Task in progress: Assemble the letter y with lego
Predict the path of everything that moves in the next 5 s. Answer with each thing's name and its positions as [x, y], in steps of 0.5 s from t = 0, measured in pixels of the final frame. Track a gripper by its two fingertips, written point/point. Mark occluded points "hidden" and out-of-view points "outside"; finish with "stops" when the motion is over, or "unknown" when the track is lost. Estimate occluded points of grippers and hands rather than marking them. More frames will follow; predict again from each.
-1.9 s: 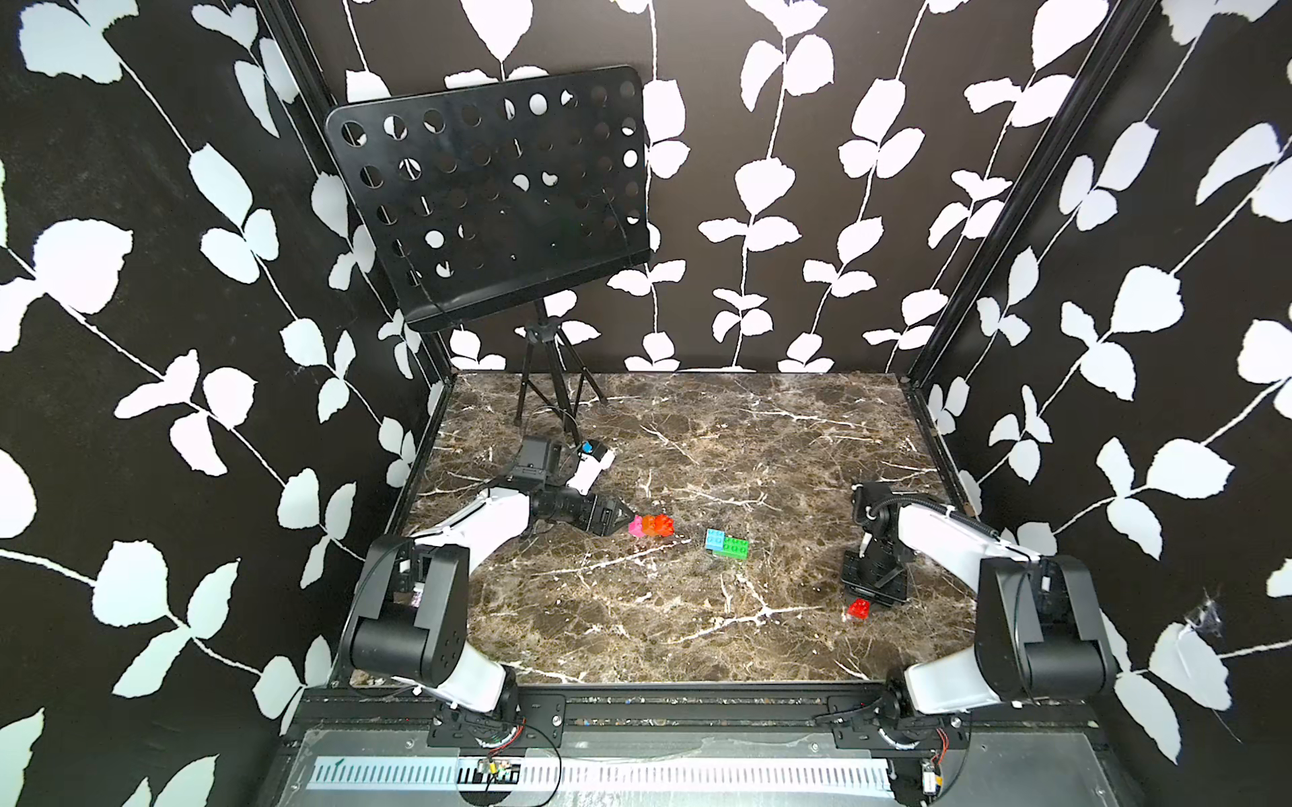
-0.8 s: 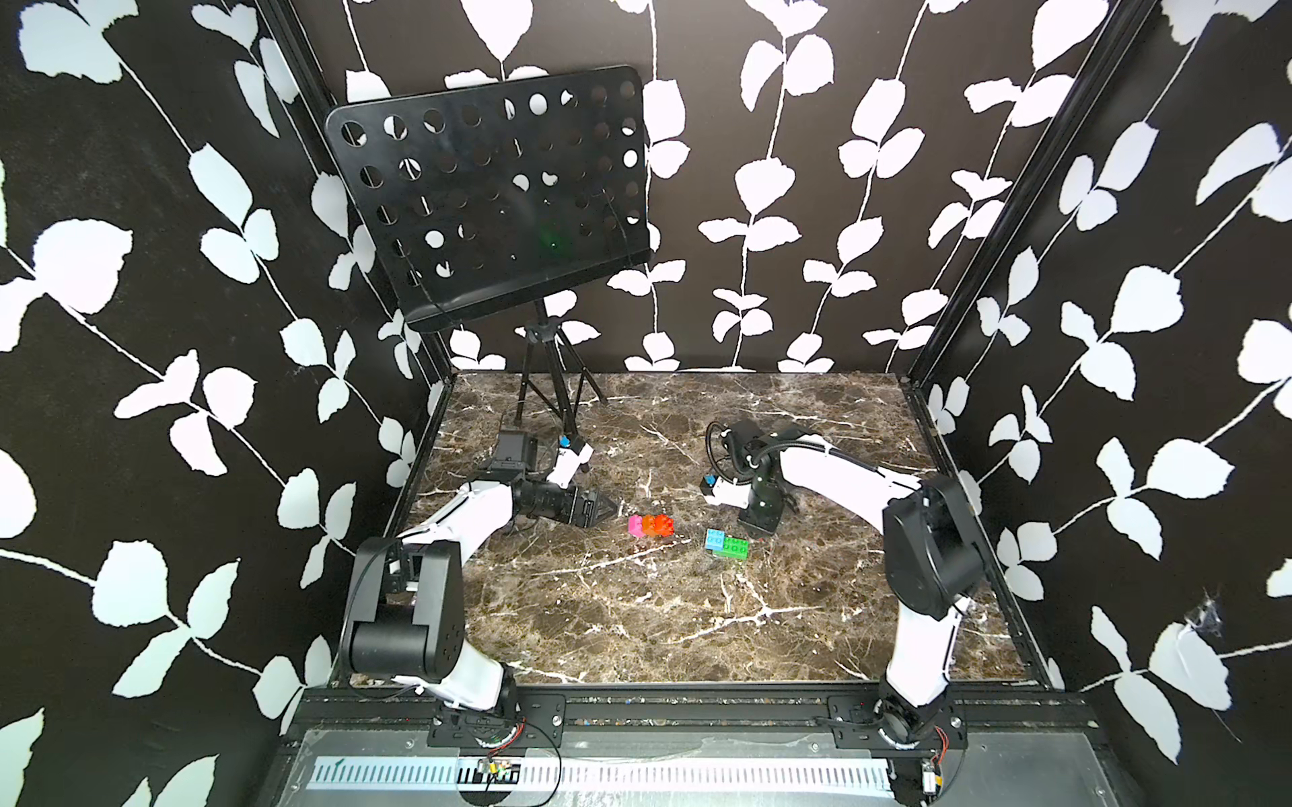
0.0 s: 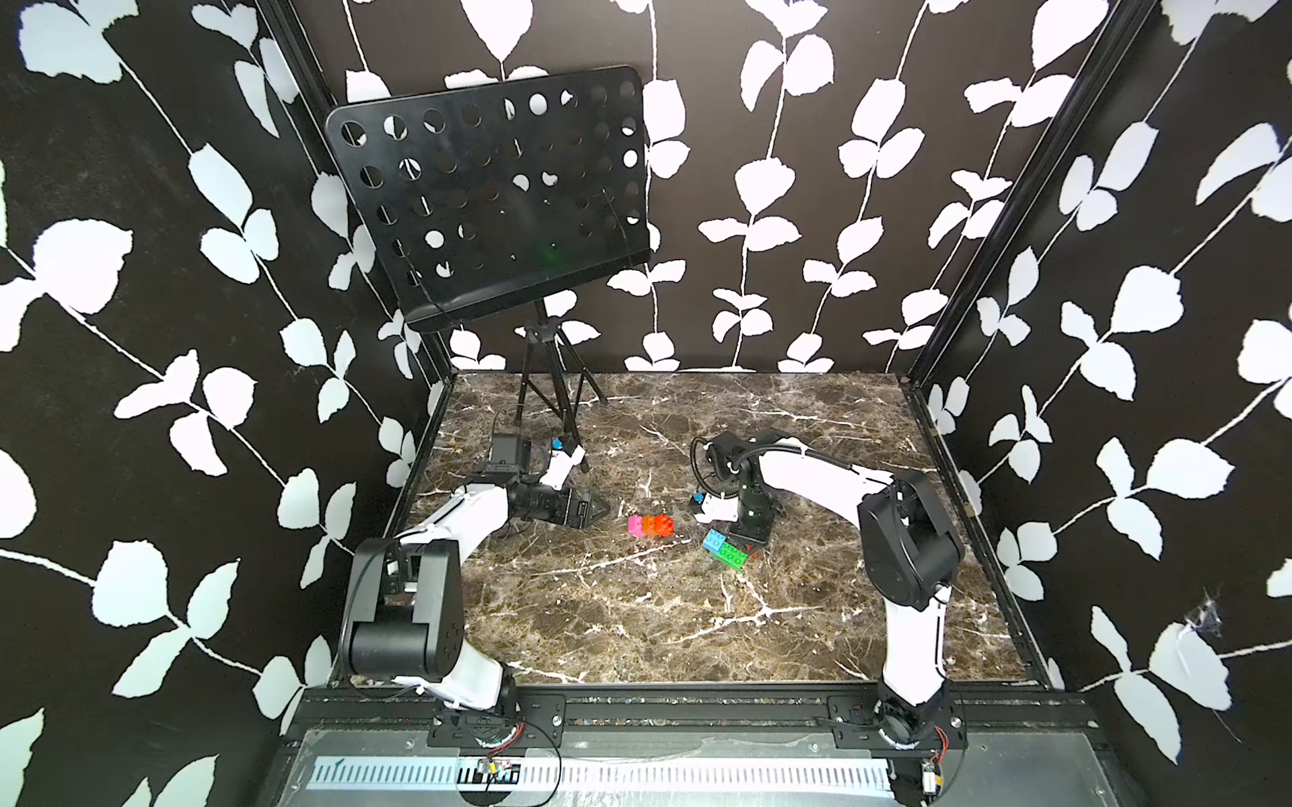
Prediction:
small red lego brick: hidden hidden [741, 563] [746, 563] [757, 562] [768, 560] [787, 554] [801, 545] stops
blue and green lego piece: [725, 549] [725, 549] [723, 549] [725, 549] [735, 550] [748, 548] [767, 540] [781, 531] stops
pink, orange and red lego piece: [650, 527] [650, 527] [650, 527] [650, 527] [650, 527] [650, 527] [650, 527] [651, 527] [658, 528] [677, 537] [679, 537]
left gripper: [604, 514]/[610, 506] [604, 514]/[610, 506] [604, 514]/[610, 506] [604, 514]/[610, 506] [604, 514]/[610, 506] [605, 515]/[611, 507] [616, 521]/[622, 510] [639, 532]/[644, 518] [662, 532]/[668, 520] [672, 538]/[678, 525] [657, 544]/[663, 531]
right gripper: [739, 547]/[749, 535] [737, 553]/[751, 543] [735, 559]/[751, 551] [736, 562]/[754, 552] [744, 563]/[763, 552] [758, 563]/[774, 550] [773, 552]/[791, 540] [771, 518]/[785, 511] [755, 512]/[763, 504] [725, 502]/[731, 494] [704, 494]/[710, 486]

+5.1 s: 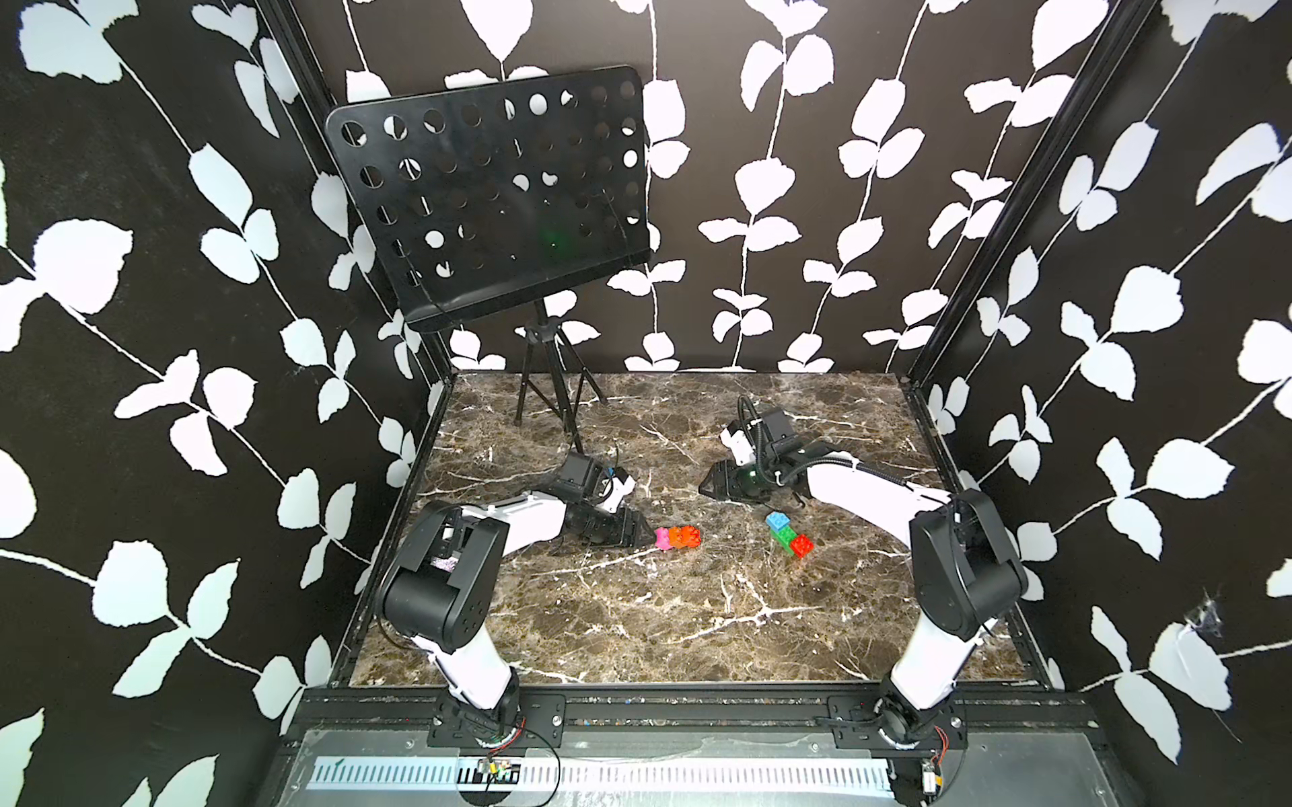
right gripper: [701, 492]/[707, 484] [698, 494]/[705, 486] [698, 496]/[705, 488] [697, 499]/[703, 491] [697, 516]/[702, 506] [680, 518]/[684, 510] [668, 529]/[664, 518] stops

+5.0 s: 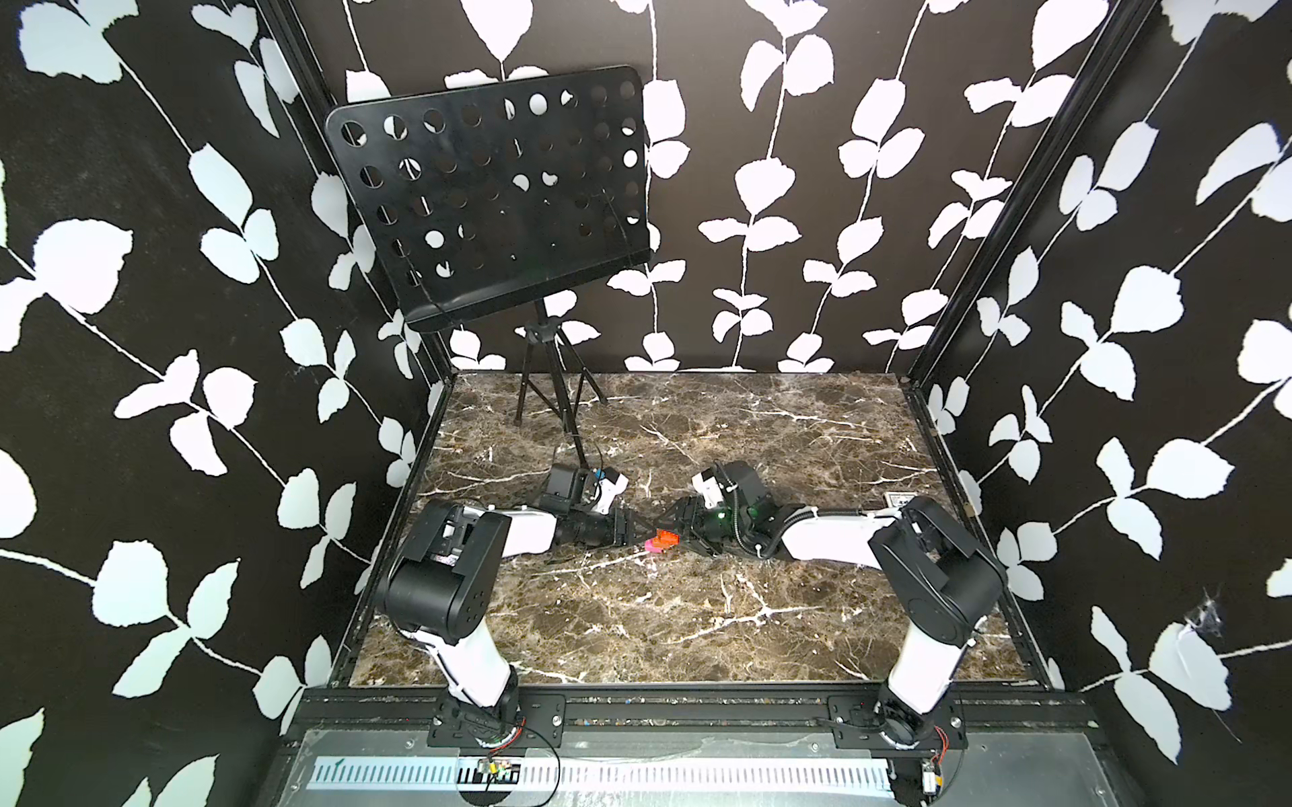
right gripper: [674, 537]/[658, 523] [674, 537]/[658, 523] [674, 537]/[658, 521] [676, 516]/[670, 506] [743, 506]/[741, 498] [725, 506]/[721, 498] [677, 520]/[671, 508] [673, 516]/[665, 504] [670, 516]/[660, 504] stops

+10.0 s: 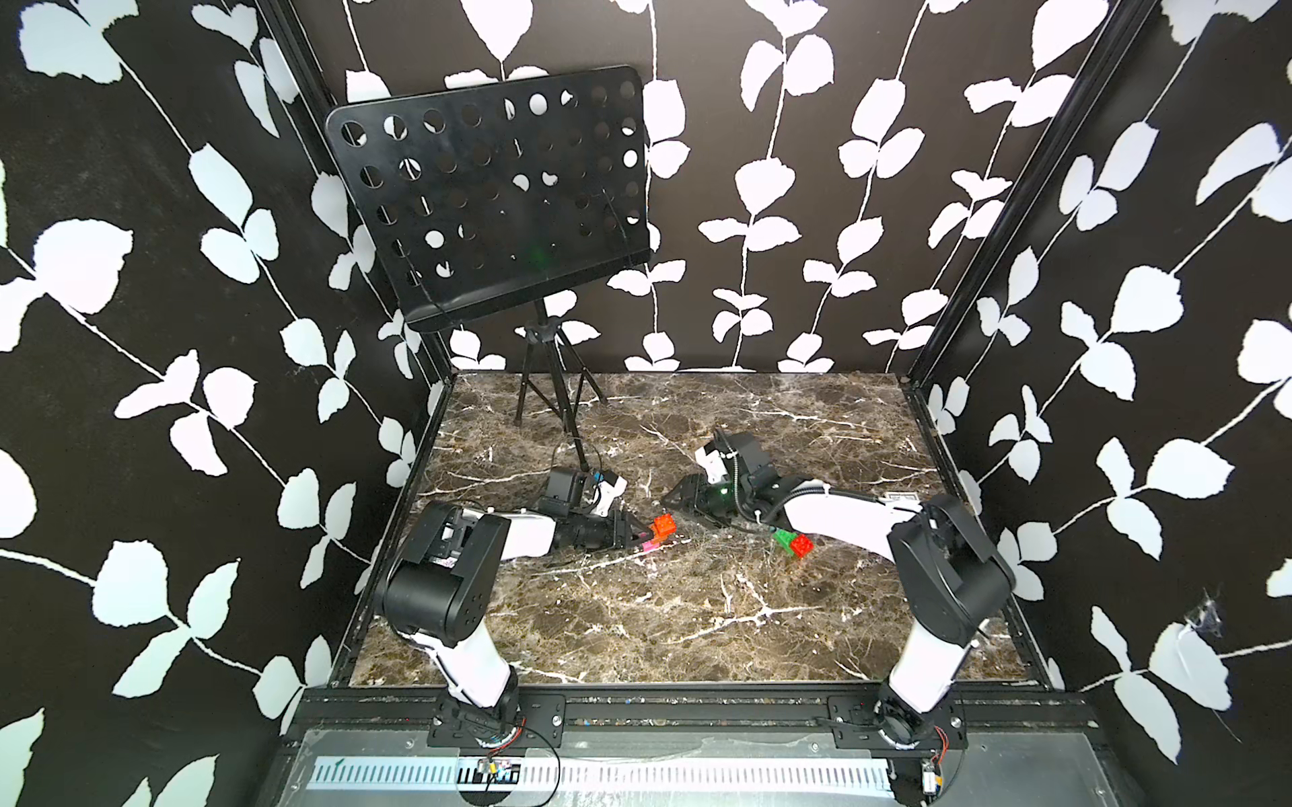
small red lego brick: [801, 545] [801, 545] [801, 545] [801, 545] [801, 545] [801, 545] [801, 545] [801, 545] [801, 545] [801, 541] [755, 506]
blue and green lego piece: [781, 531] [781, 531] [781, 531] [781, 531] [781, 531] [781, 531] [781, 531] [781, 531] [781, 531] [783, 527] [722, 490]
right gripper: [668, 508]/[662, 498] [658, 512]/[652, 502] [658, 521]/[648, 510] [658, 518]/[650, 510] [678, 517]/[674, 507] [735, 523]/[747, 514] [772, 531]/[793, 521] [777, 539]/[795, 527] [777, 539]/[795, 527] [779, 537]/[797, 525] [727, 506]/[740, 491]

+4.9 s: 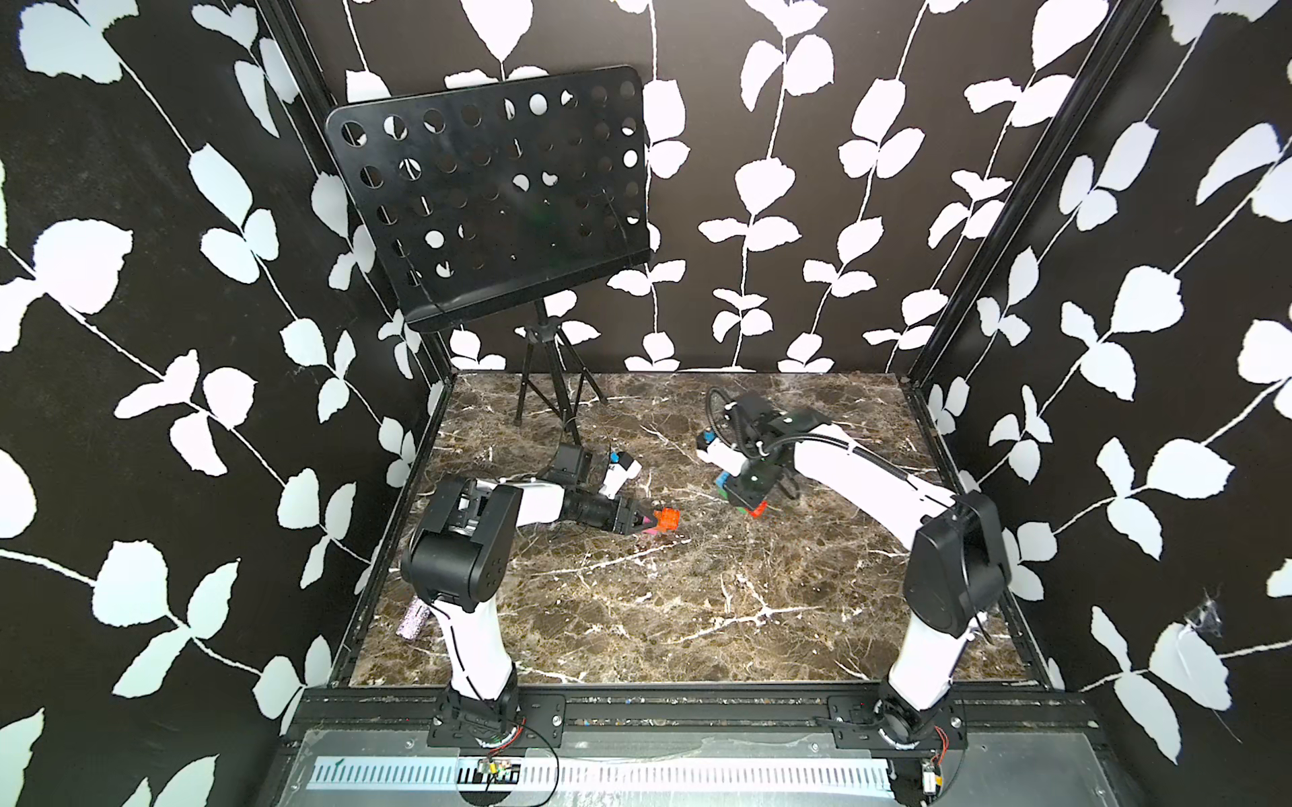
small red lego brick: [755, 506] hidden hidden hidden hidden [697, 512] stops
blue and green lego piece: [731, 488] [689, 496] [681, 495] [675, 499] stops
right gripper: [735, 504]/[749, 490] [697, 510]/[704, 492] [689, 506]/[693, 489] [684, 508]/[688, 492] [682, 513]/[684, 497] stops

